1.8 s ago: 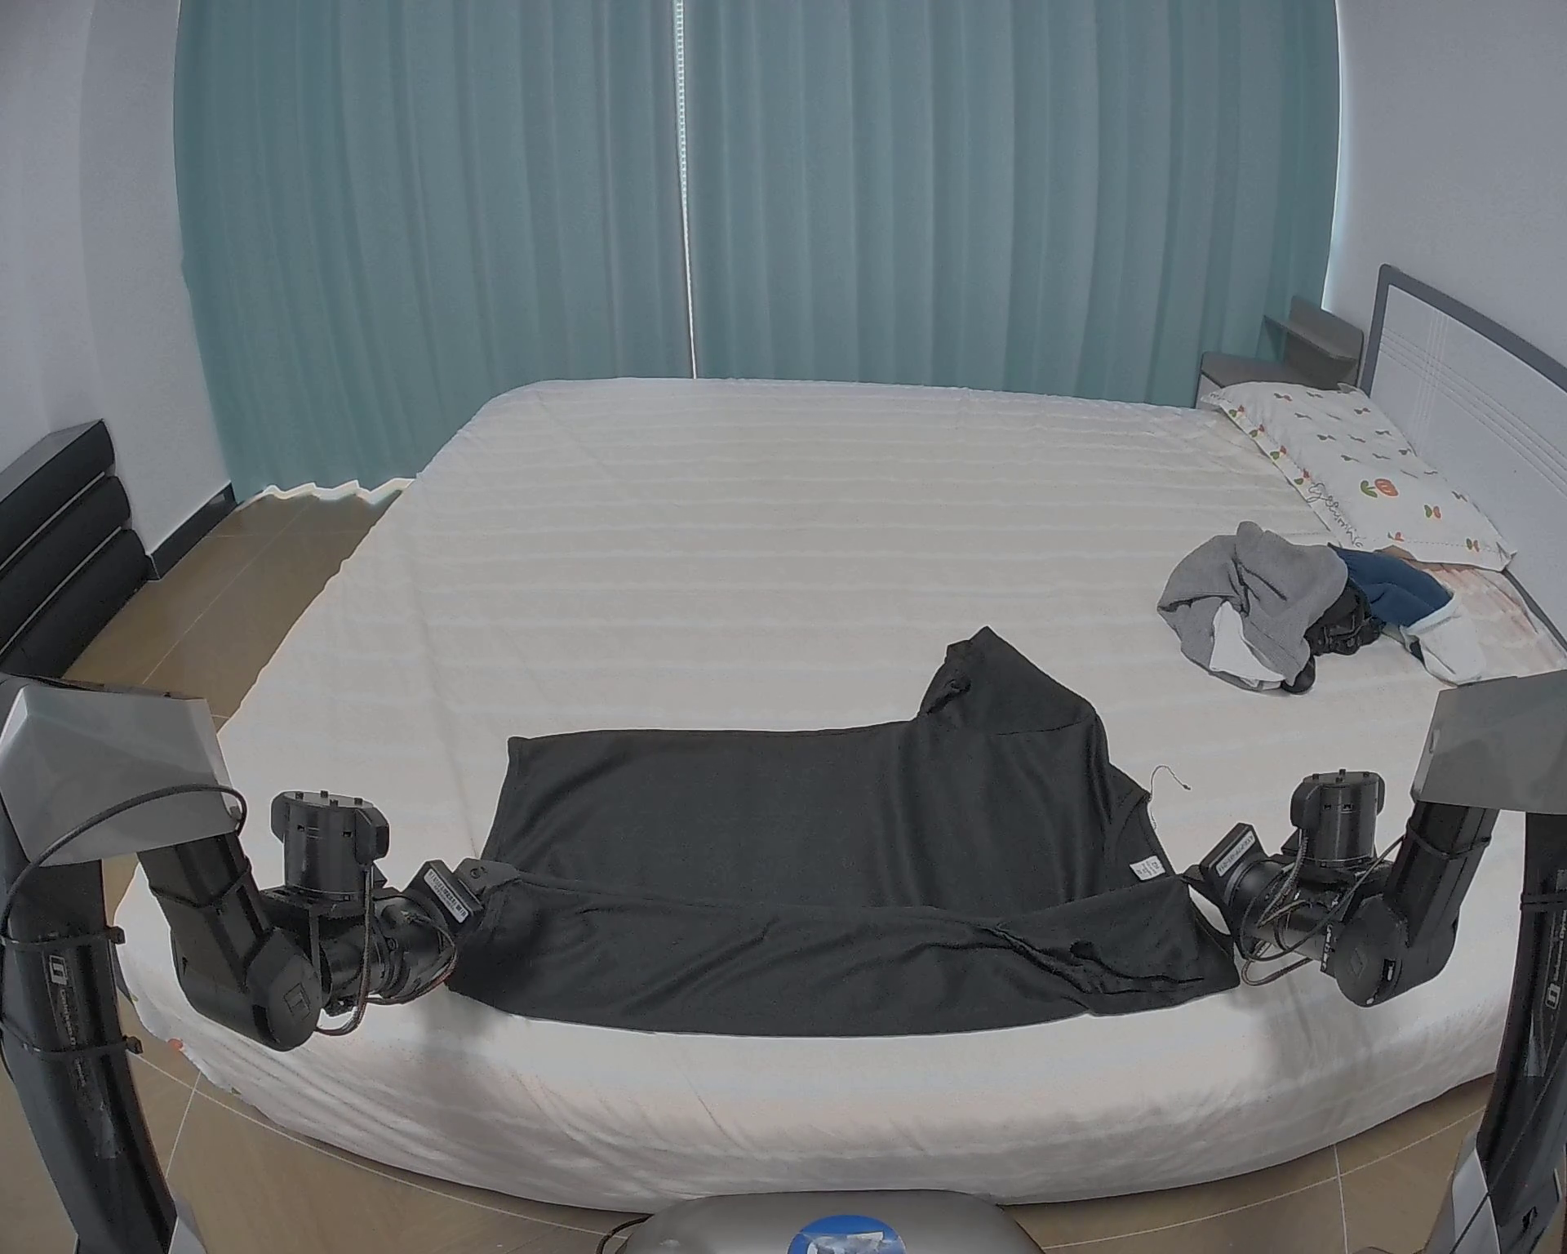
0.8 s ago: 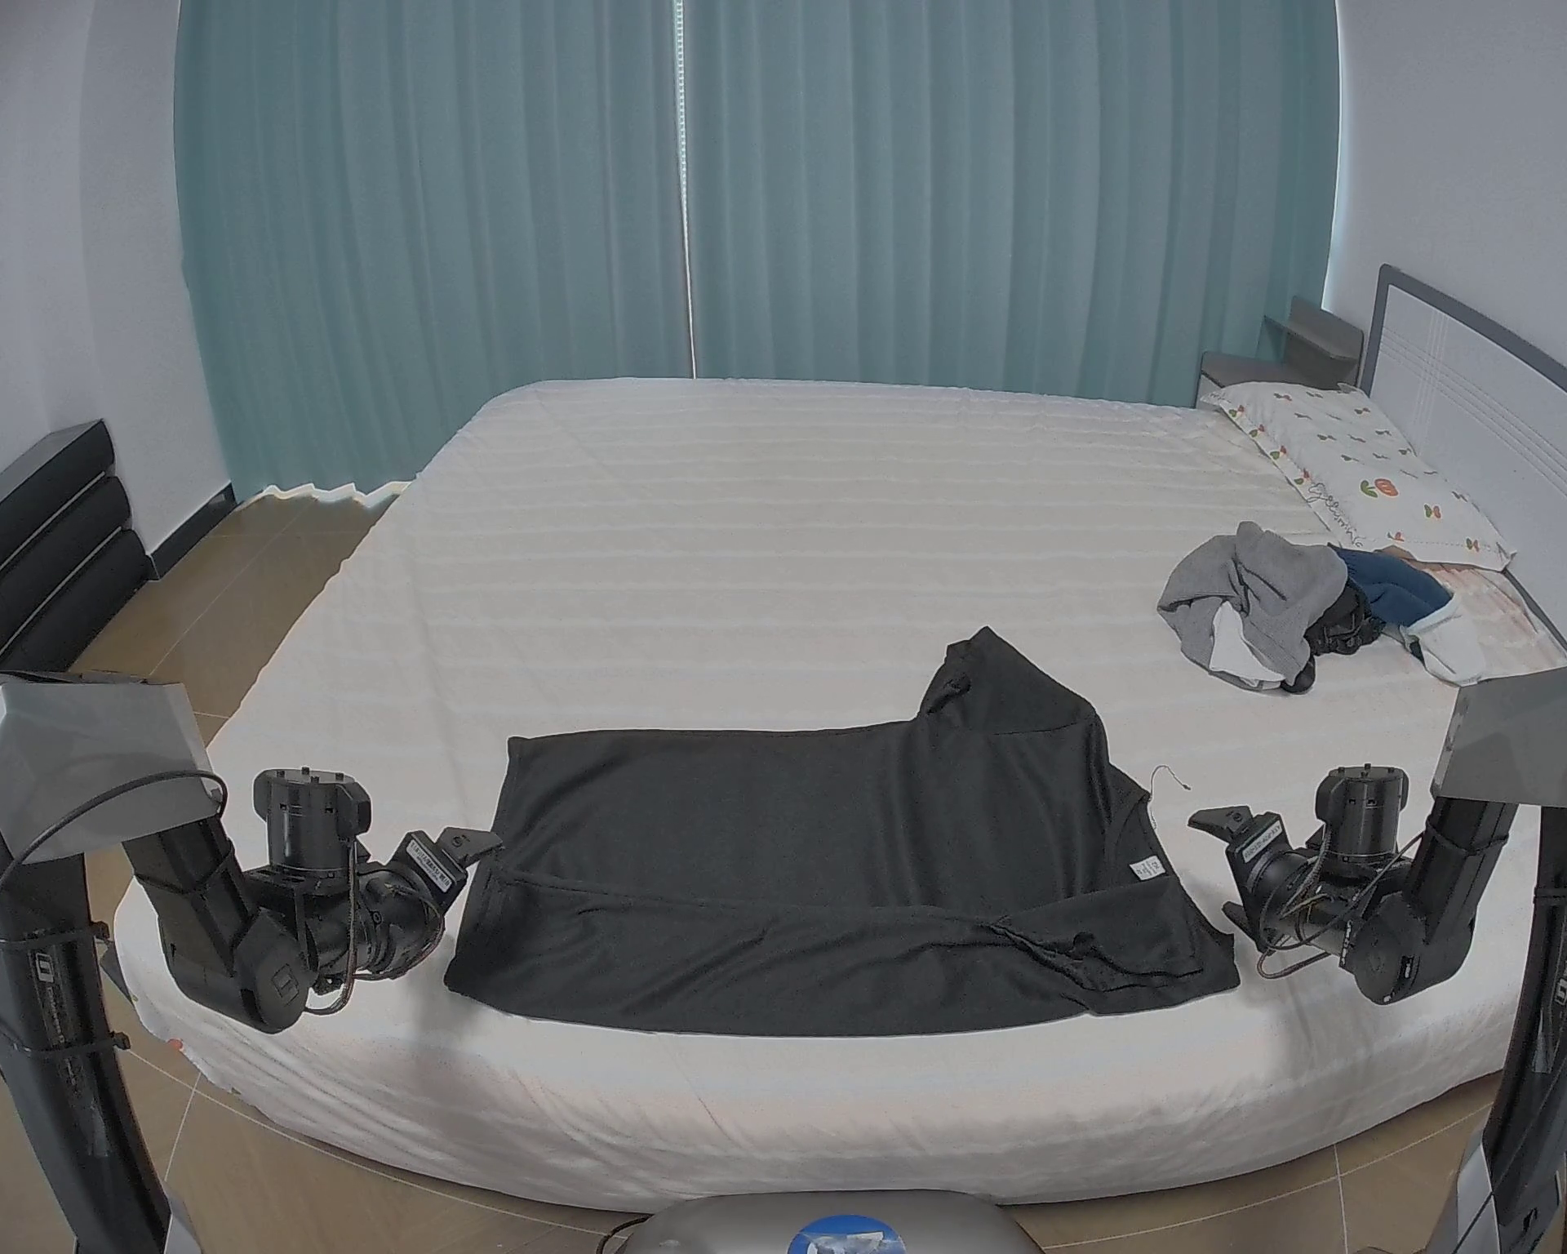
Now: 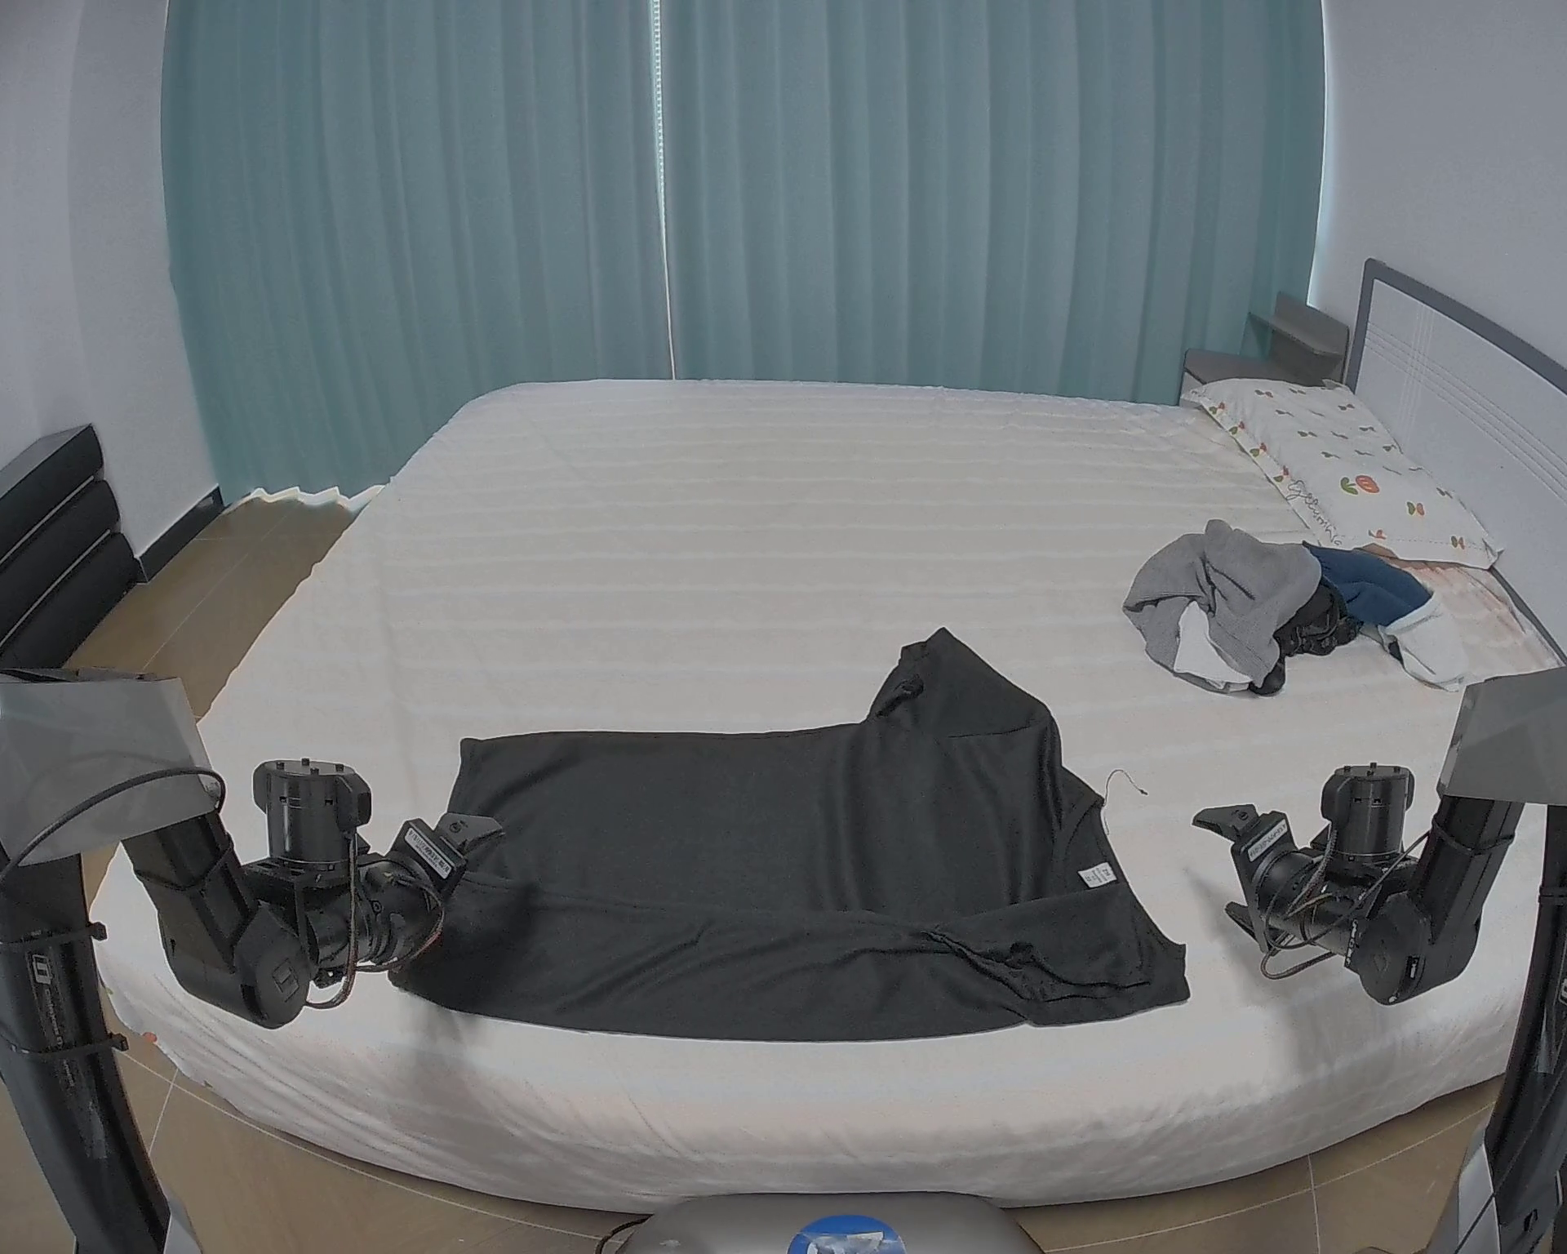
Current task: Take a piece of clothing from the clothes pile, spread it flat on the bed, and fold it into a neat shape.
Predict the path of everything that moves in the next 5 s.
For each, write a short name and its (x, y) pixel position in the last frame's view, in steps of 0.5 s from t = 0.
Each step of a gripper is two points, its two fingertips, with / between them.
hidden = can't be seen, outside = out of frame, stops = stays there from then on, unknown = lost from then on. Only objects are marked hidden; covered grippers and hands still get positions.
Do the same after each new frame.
black T-shirt: (808, 874) (801, 884) (803, 889) (840, 891) (843, 907) (845, 931) stops
robot's left gripper: (442, 916)/(492, 831) (426, 901)/(476, 817) (423, 898)/(474, 814) (422, 900)/(473, 816) (426, 903)/(478, 819) (441, 897)/(502, 829) (448, 902)/(523, 880) (467, 907)/(542, 892) (469, 931)/(545, 919) (488, 924)/(493, 923) (477, 918)/(481, 918)
robot's right gripper: (1203, 810)/(1232, 896) (1198, 817)/(1227, 903) (1198, 821)/(1227, 906) (1197, 822)/(1227, 908) (1191, 823)/(1222, 908) (1187, 825)/(1219, 910) (1184, 830)/(1217, 915) (1177, 834)/(1211, 919) (1176, 834)/(1210, 919) (1173, 830)/(1208, 914) (1150, 842)/(1203, 910)

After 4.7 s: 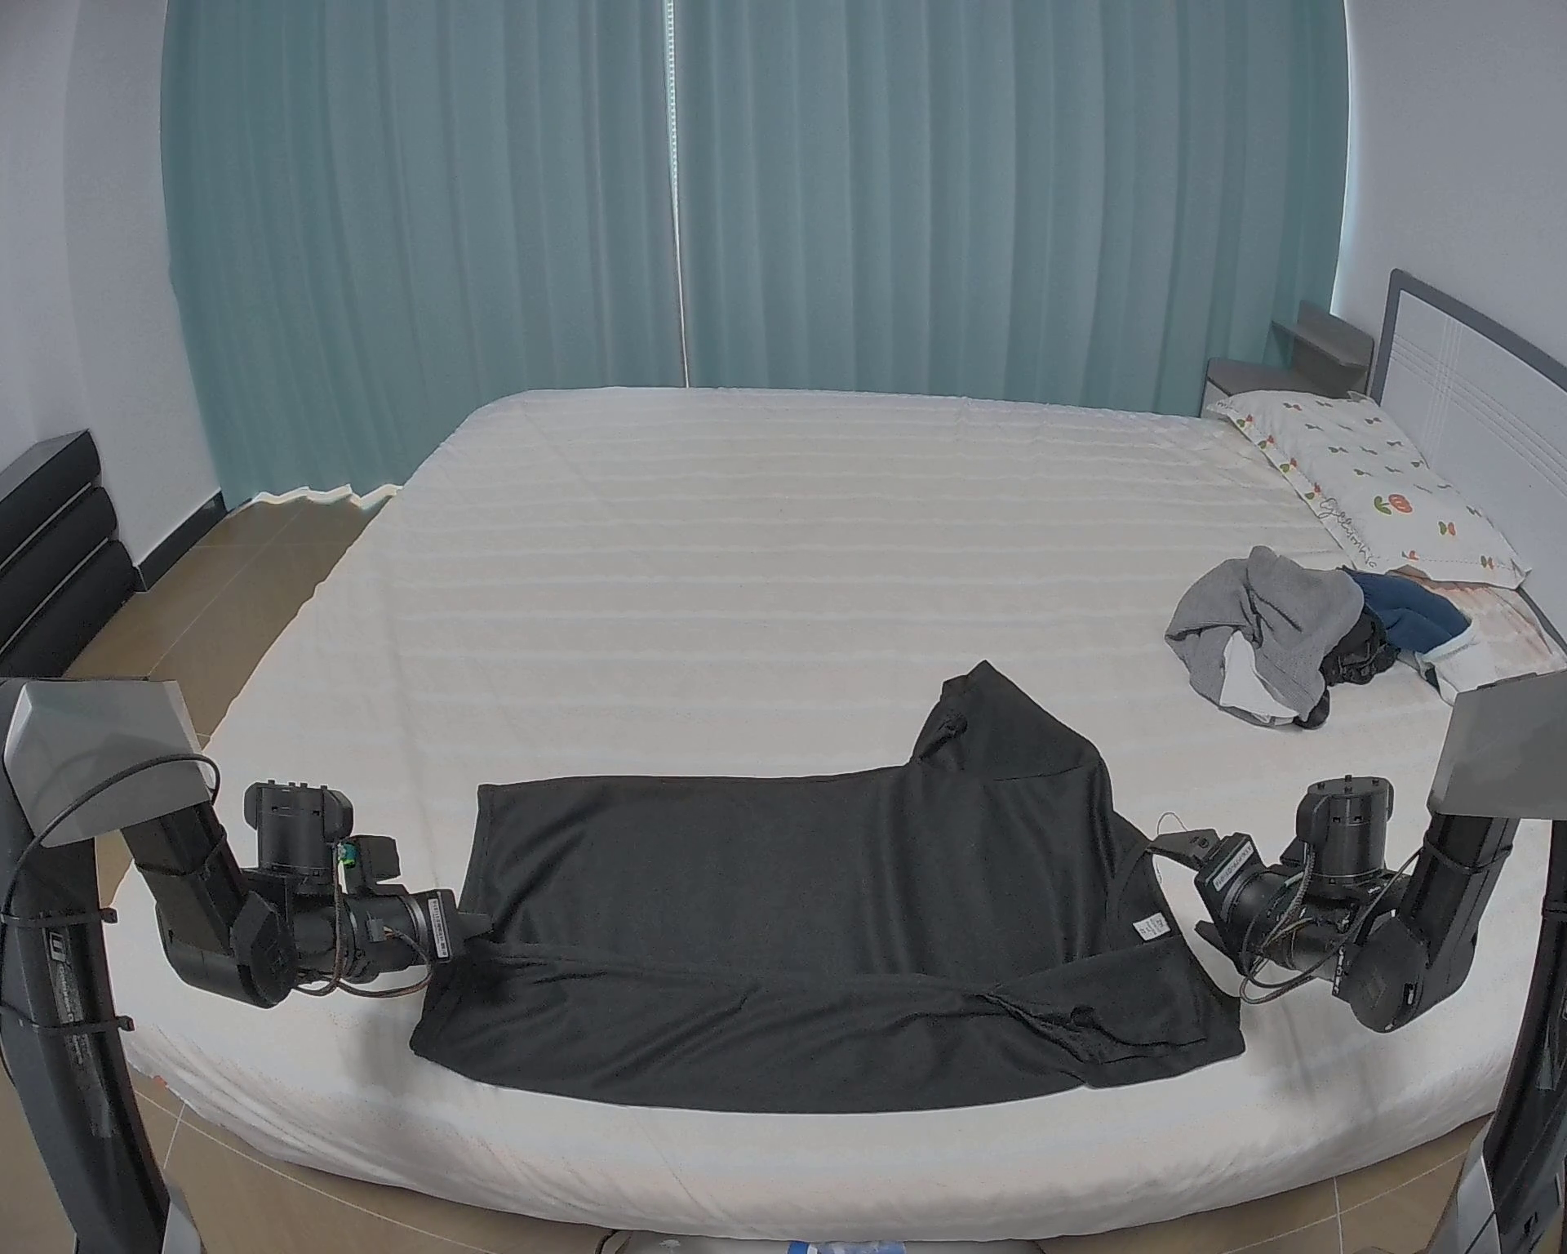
robot's left gripper: (483, 925)/(487, 924) (471, 913)/(475, 912) (460, 897)/(465, 897) (457, 896)/(462, 895) (453, 898)/(458, 897) stops
robot's right gripper: (1161, 835)/(1203, 915) (1140, 854)/(1200, 911) (1118, 902)/(1184, 929) (1116, 911)/(1180, 934) (1159, 925)/(1162, 926) (1171, 932)/(1174, 933) (1165, 930)/(1168, 931) (1157, 933)/(1163, 936) (1127, 922)/(1182, 948) (1160, 942)/(1163, 943) (1186, 920)/(1188, 922)

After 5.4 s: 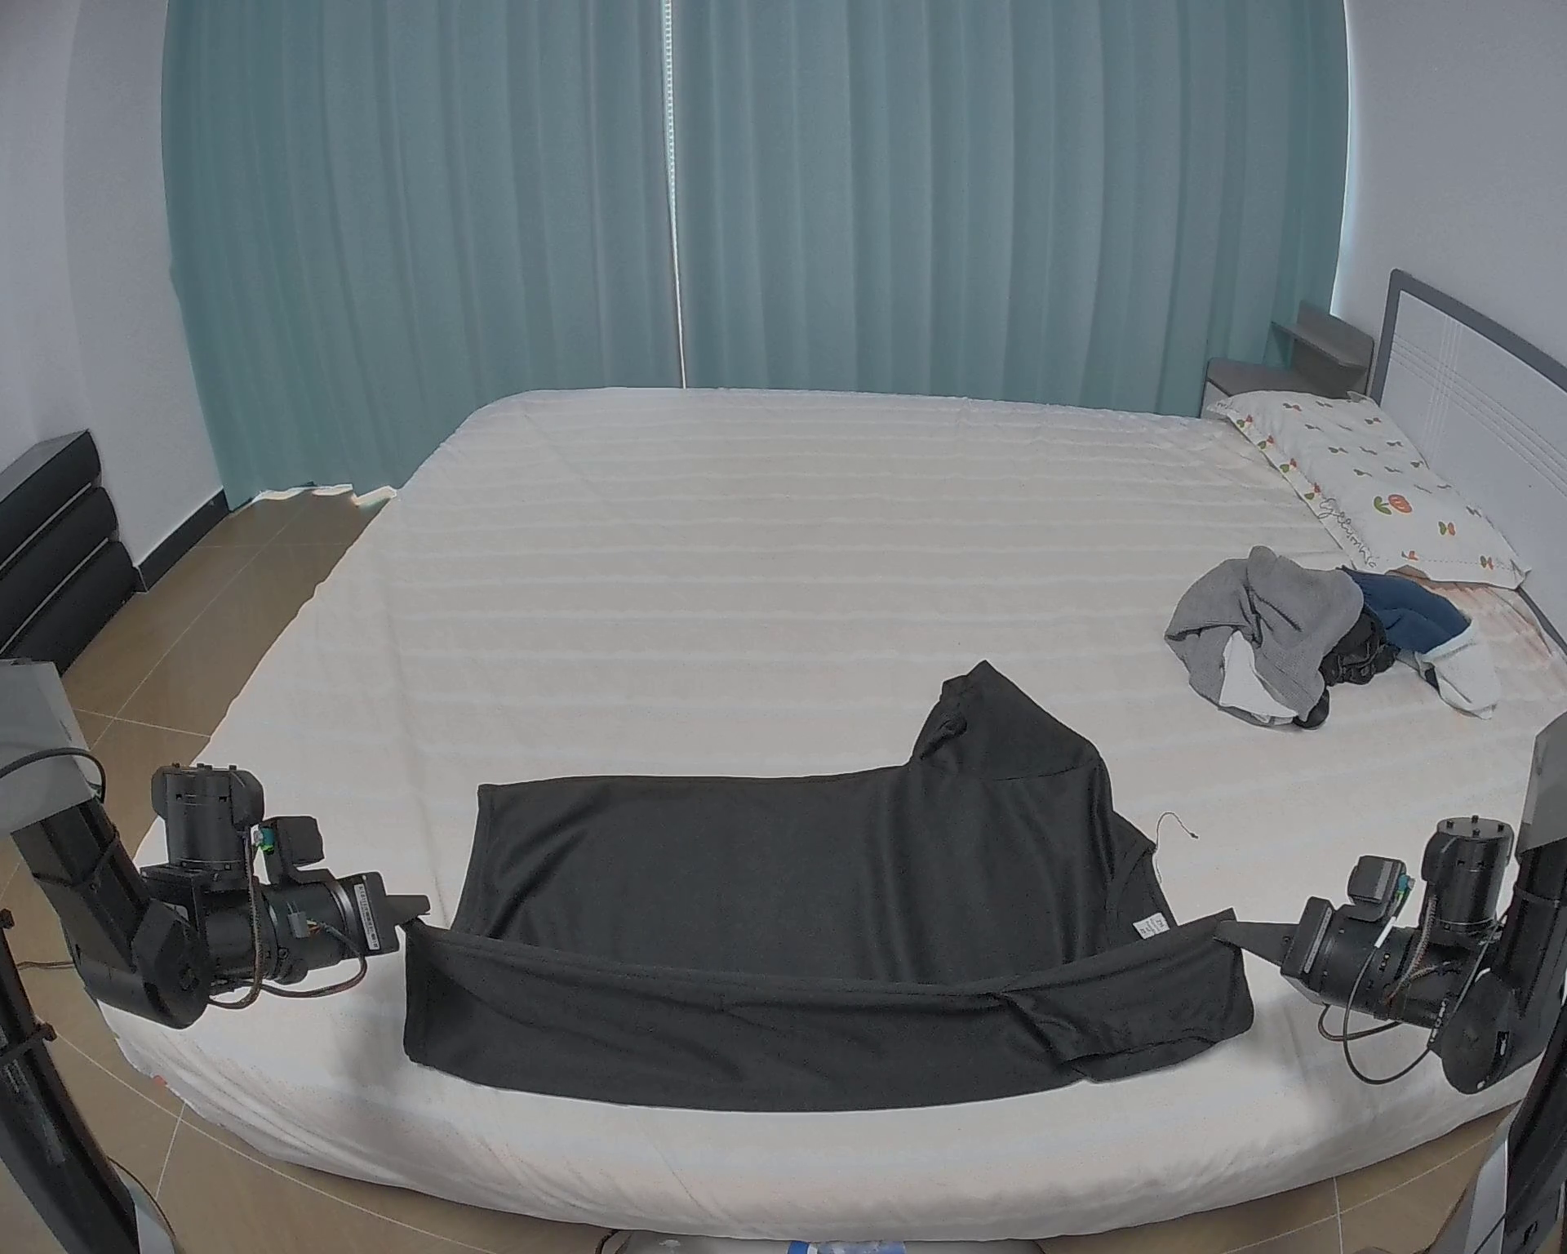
robot's left gripper: (420, 906)/(425, 905) (394, 924)/(398, 922) (392, 942)/(396, 940) (417, 941)/(421, 939) (429, 948)/(433, 946) (401, 963)/(476, 928) (410, 856)/(477, 804) (465, 791)/(532, 740) (485, 815)/(546, 770) (493, 784)/(496, 780) (485, 773)/(489, 769)
robot's right gripper: (1226, 919)/(1228, 920) (1250, 938)/(1252, 940) (1251, 942)/(1253, 944) (1216, 909)/(1219, 911) (1186, 913)/(1188, 914) (1164, 876)/(1203, 918) (1170, 855)/(1202, 913) (1164, 861)/(1197, 919) (1164, 862)/(1197, 921) (1142, 809)/(1187, 864) (1087, 723)/(1148, 776)

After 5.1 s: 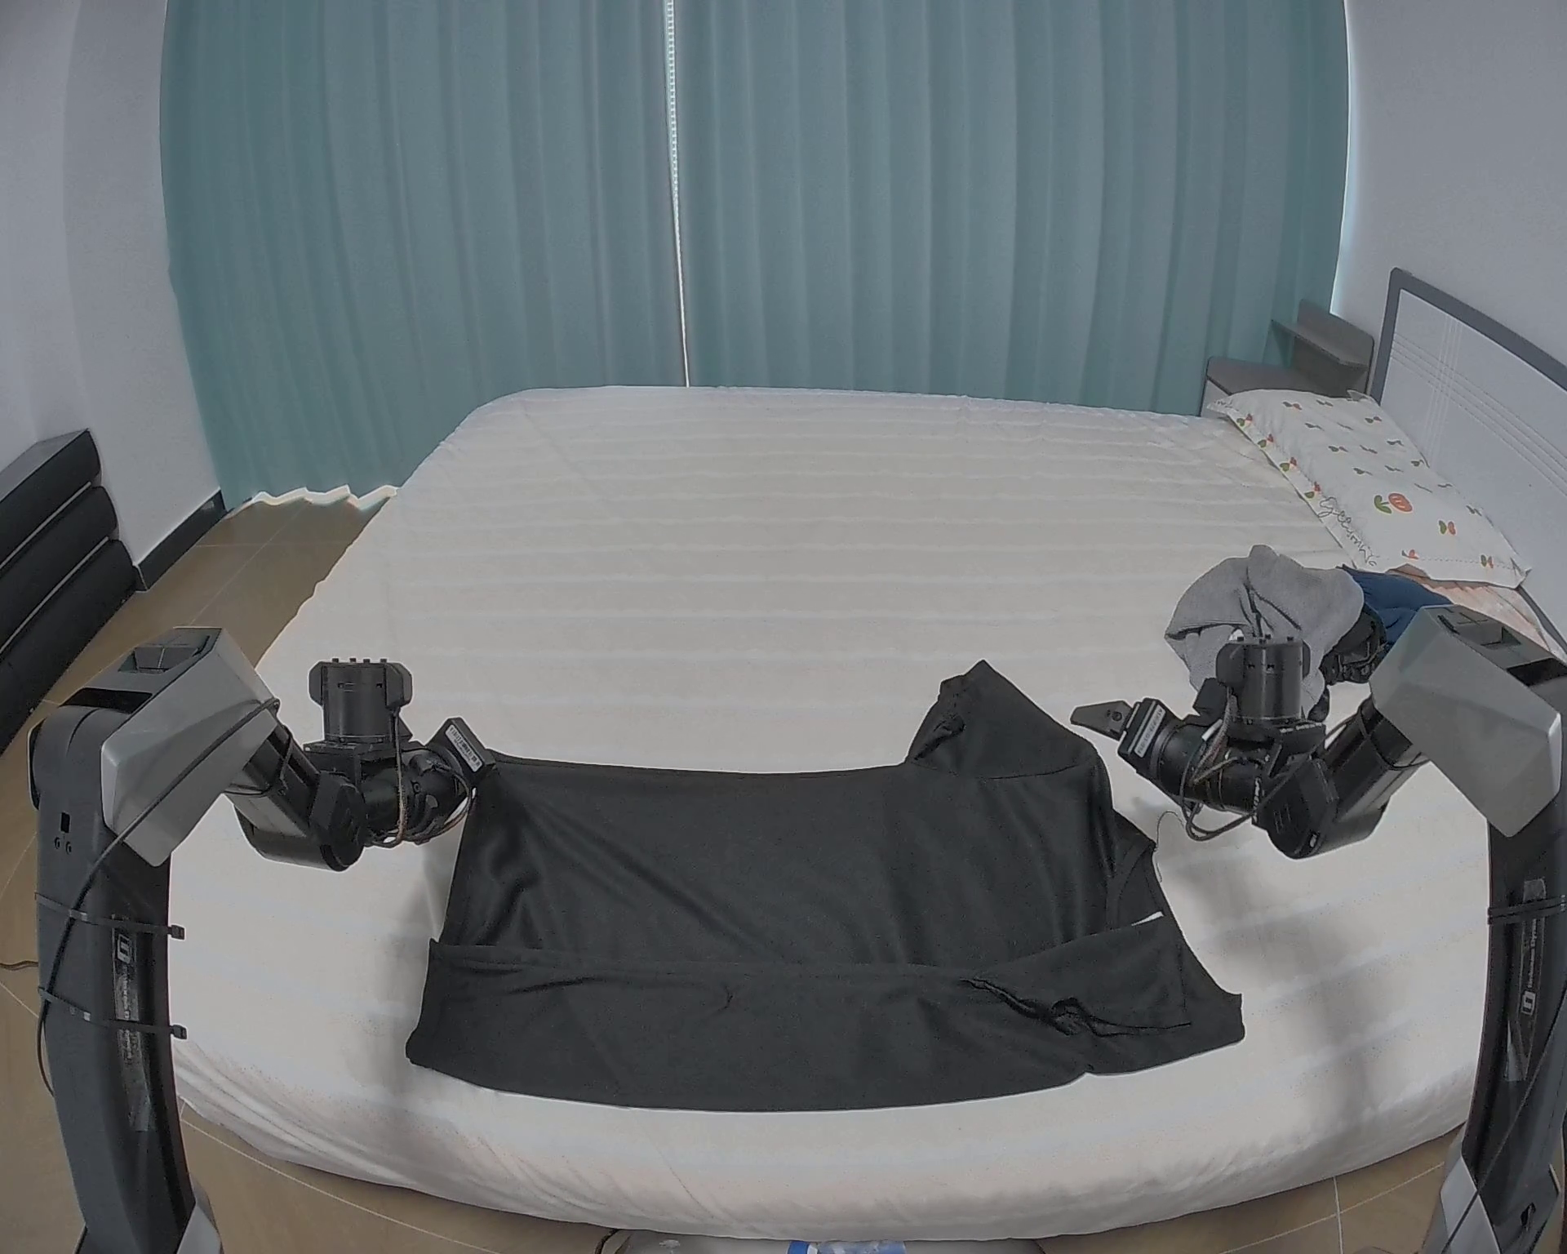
black T-shirt: (840, 926) (840, 926) (840, 926) (830, 916) (818, 904) (816, 900) (816, 900) (817, 903) (818, 906) (824, 923) (832, 943)
robot's left gripper: (485, 773)/(489, 769) (486, 781)/(489, 777) (485, 782)/(488, 778) (475, 757)/(478, 754) (461, 739)/(465, 735) (457, 725)/(460, 721) (458, 745)/(461, 741) (454, 745)/(458, 742) (458, 746)/(462, 743) (456, 768)/(459, 764) (448, 833)/(452, 830)
robot's right gripper: (1079, 707)/(1141, 760) (1062, 702)/(1125, 746) (1080, 729)/(1084, 732) (1103, 709)/(1106, 712) (1134, 682)/(1137, 685) (1142, 667)/(1145, 671) (1140, 707)/(1143, 710) (1153, 720)/(1155, 723) (1159, 700)/(1161, 703) (1158, 740)/(1160, 743) (1168, 823)/(1171, 825)

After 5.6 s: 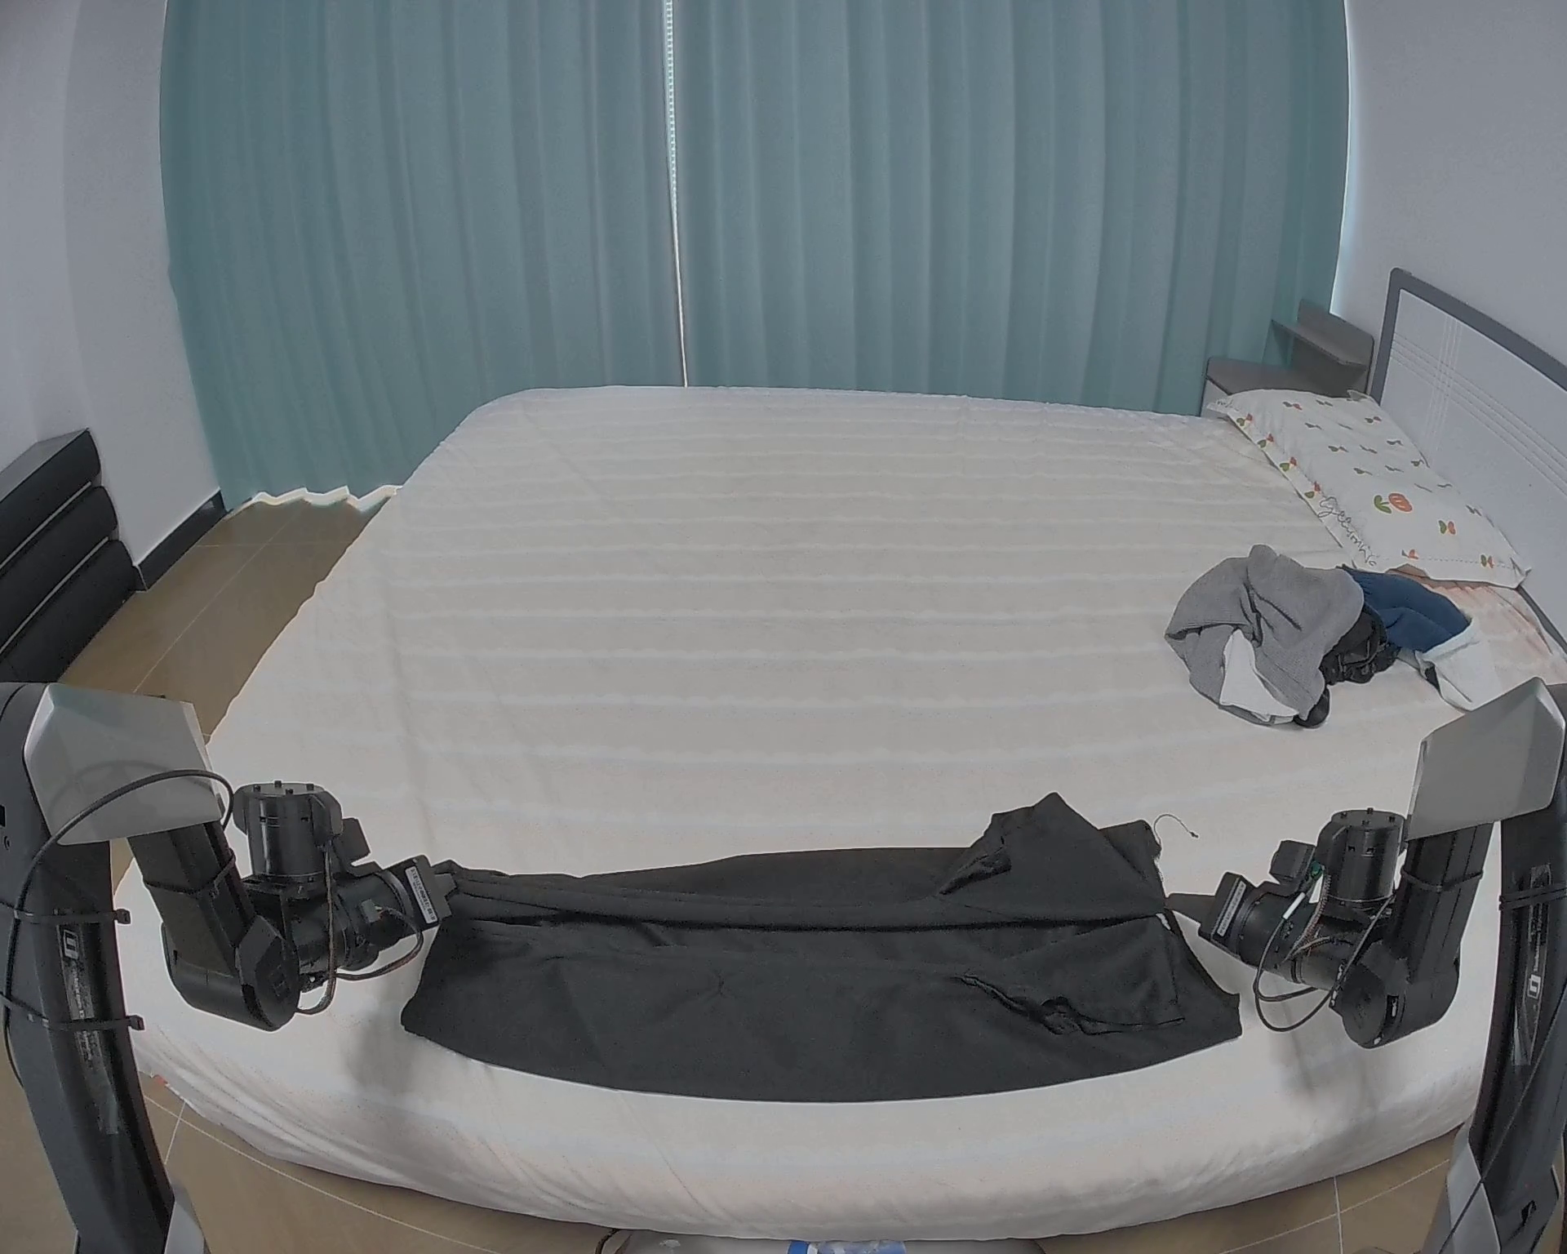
robot's left gripper: (443, 884)/(448, 883) (439, 900)/(447, 897) (401, 912)/(479, 880) (408, 889)/(476, 839) (436, 907)/(458, 892) (425, 863)/(429, 860) (423, 853)/(426, 849) (399, 914)/(471, 873) (419, 861)/(486, 813) (453, 873)/(460, 868) (432, 855)/(435, 852)
robot's right gripper: (1176, 889)/(1179, 891) (1172, 907)/(1176, 911) (1158, 864)/(1205, 909) (1176, 841)/(1217, 893) (1178, 844)/(1219, 897) (1179, 842)/(1220, 904) (1143, 858)/(1190, 927) (1140, 856)/(1188, 925) stops

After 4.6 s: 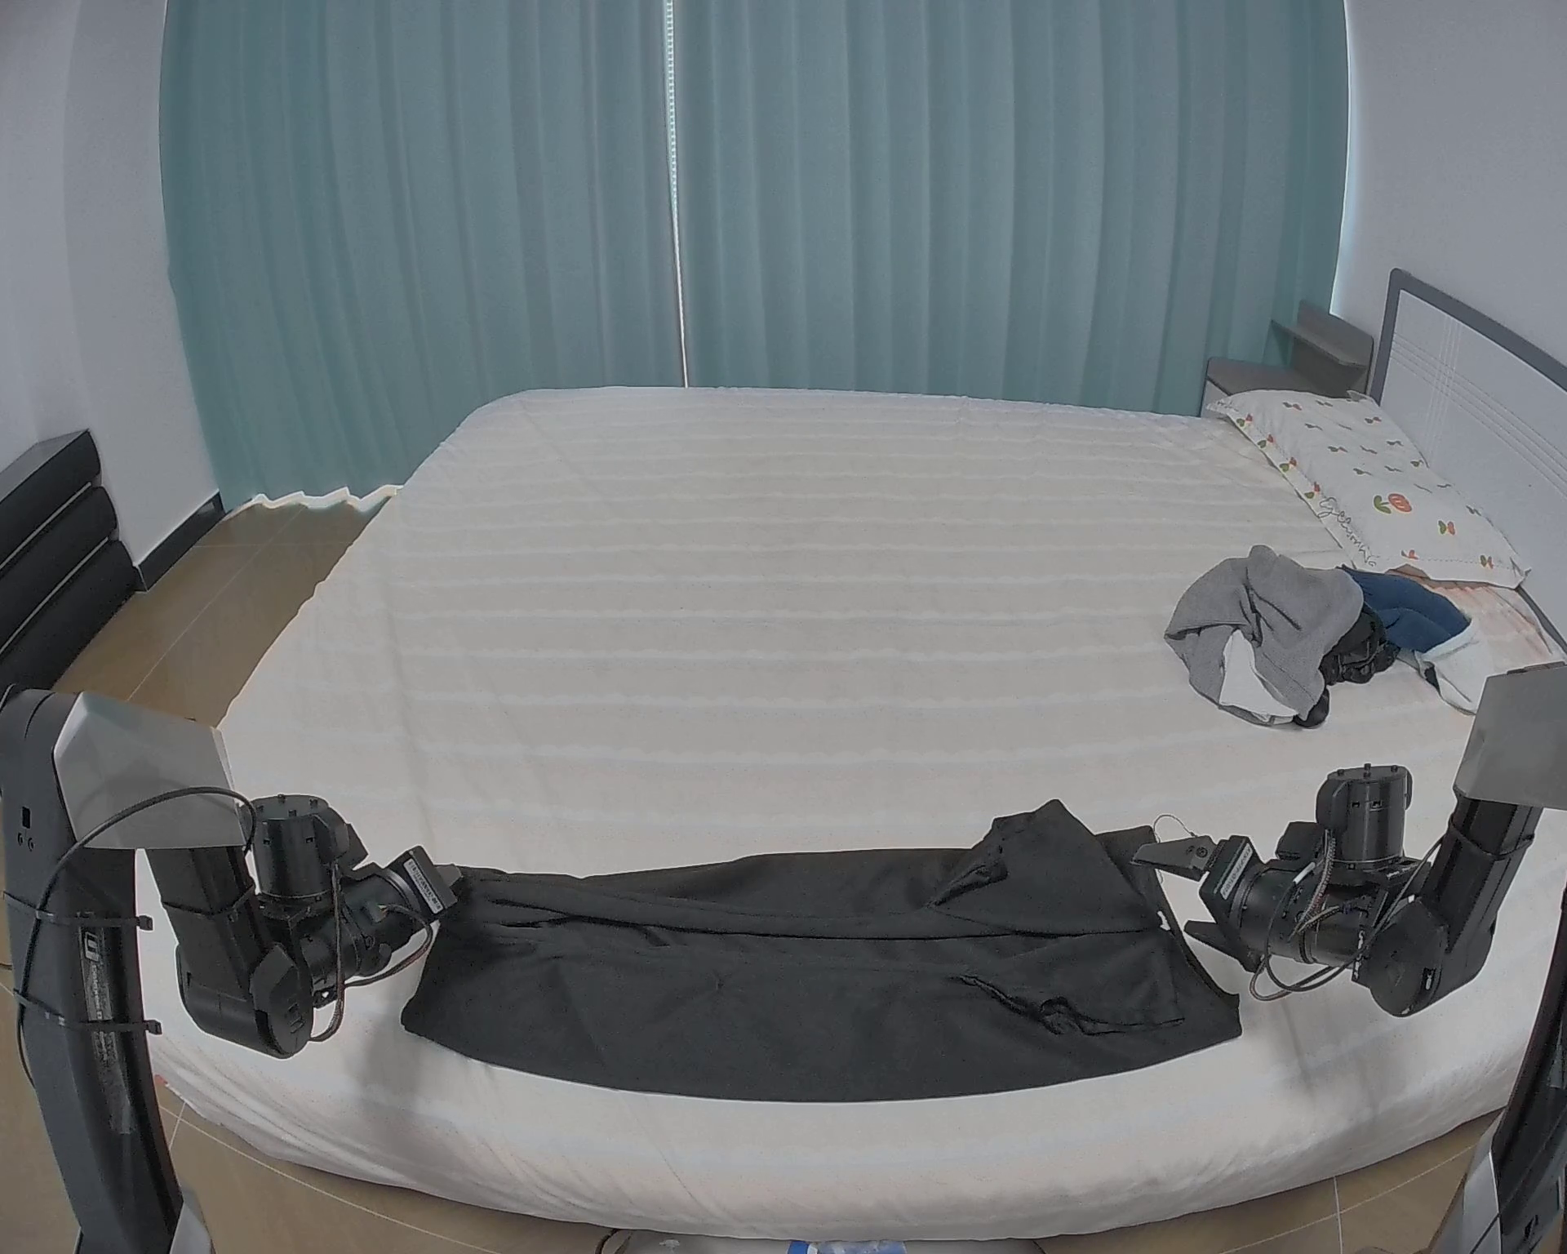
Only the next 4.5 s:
robot's left gripper: (451, 875)/(454, 872) (427, 848)/(430, 845) (421, 859)/(458, 828) (413, 845)/(473, 796) (429, 874)/(498, 844) (462, 883)/(470, 880) (448, 857)/(452, 855) (441, 790)/(445, 788) stops
robot's right gripper: (1143, 845)/(1190, 914) (1142, 853)/(1190, 924) (1142, 835)/(1189, 912) (1133, 842)/(1181, 919) (1128, 852)/(1176, 928) (1129, 851)/(1178, 927) (1129, 848)/(1181, 925) (1110, 831)/(1165, 916) (1071, 840)/(1129, 922) (1068, 835)/(1125, 917)

